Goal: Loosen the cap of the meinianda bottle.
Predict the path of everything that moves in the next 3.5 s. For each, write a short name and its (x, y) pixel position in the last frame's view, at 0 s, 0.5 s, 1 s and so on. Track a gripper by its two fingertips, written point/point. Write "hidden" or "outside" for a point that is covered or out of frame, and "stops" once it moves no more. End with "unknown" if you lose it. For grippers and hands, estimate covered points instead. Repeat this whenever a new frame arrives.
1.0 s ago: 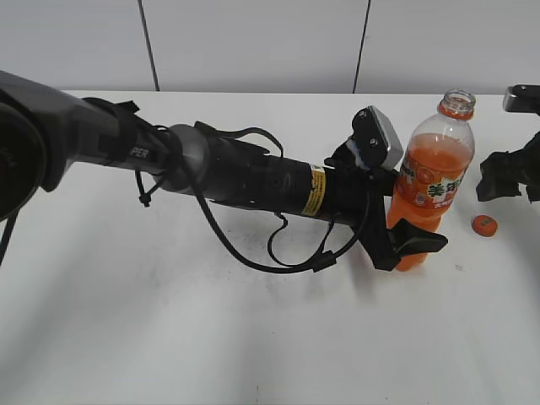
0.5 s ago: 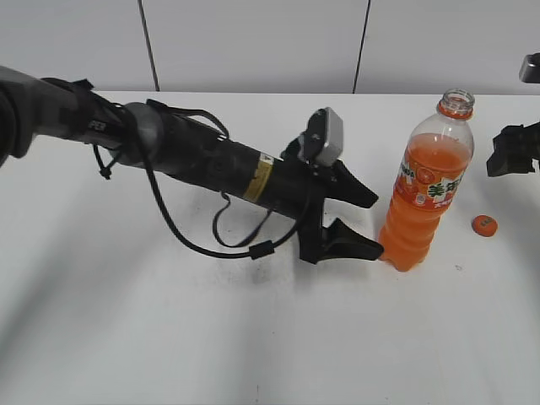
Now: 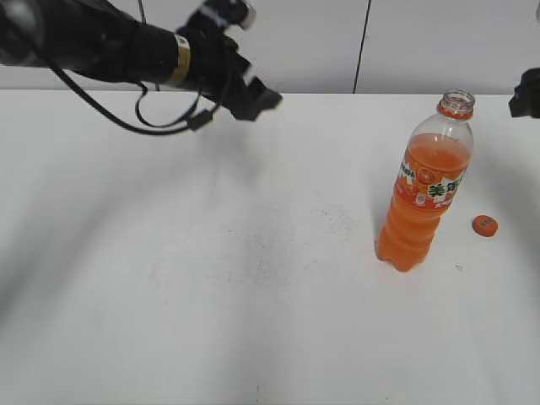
robot's left gripper: (255, 80)/(276, 103) (47, 11)/(85, 31) outside outside outside stops
robot's right gripper: (519, 115)/outside outside outside outside outside outside outside outside

